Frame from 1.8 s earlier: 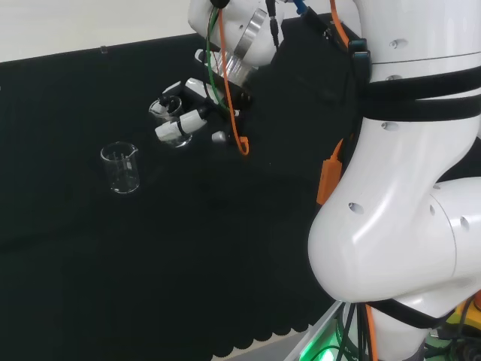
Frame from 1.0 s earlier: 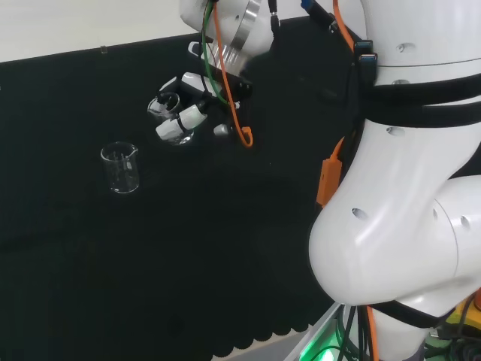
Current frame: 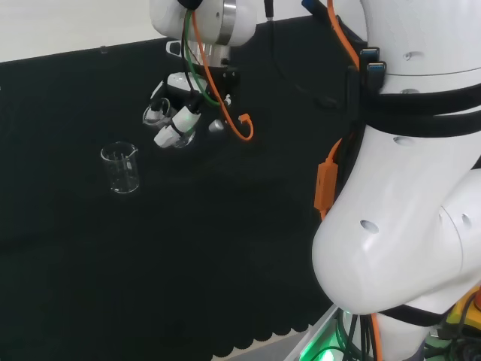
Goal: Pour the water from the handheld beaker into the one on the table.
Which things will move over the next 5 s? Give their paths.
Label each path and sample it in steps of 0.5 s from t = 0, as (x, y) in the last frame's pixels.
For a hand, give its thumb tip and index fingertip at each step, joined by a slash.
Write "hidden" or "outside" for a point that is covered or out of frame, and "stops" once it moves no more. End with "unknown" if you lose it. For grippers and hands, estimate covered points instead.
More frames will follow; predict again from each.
clear glass beaker: (169, 123) (164, 127) (158, 130) (154, 133) stops
white and black robot hand: (159, 143)/(152, 116) (155, 147)/(146, 120) (152, 150)/(140, 124) (149, 154)/(135, 128) (148, 155)/(134, 131) (148, 157)/(133, 134) stops

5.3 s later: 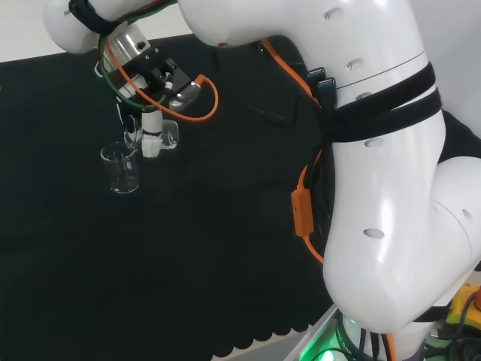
clear glass beaker: (151, 133) (148, 132) (147, 132) (143, 132) (136, 132) (135, 136) (137, 137) (140, 137) (141, 135) stops
white and black robot hand: (150, 155)/(134, 137) (147, 154)/(131, 136) (146, 154)/(129, 136) (143, 154)/(125, 136) (136, 153)/(119, 136) (135, 157)/(118, 139) (137, 158)/(120, 140) (140, 158)/(123, 140) (141, 156)/(124, 139) stops

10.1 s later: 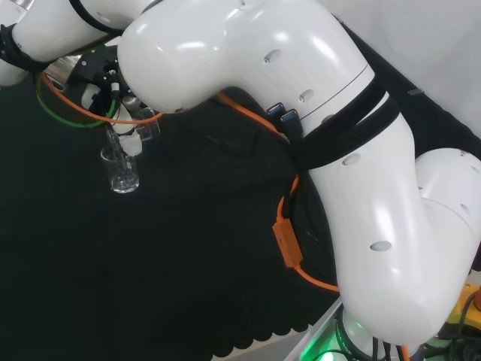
clear glass beaker: (135, 130) (135, 130) (135, 130) (135, 130) (135, 129) (135, 129) (134, 128) (142, 121) (154, 113) (156, 109) (154, 107)
white and black robot hand: (135, 153)/(118, 137) (135, 153)/(118, 137) (135, 153)/(118, 137) (135, 153)/(118, 137) (135, 153)/(118, 136) (135, 153)/(118, 136) (134, 151)/(118, 135) (142, 145)/(125, 127) (152, 136)/(136, 116) (153, 132)/(139, 109) (149, 129)/(136, 106)

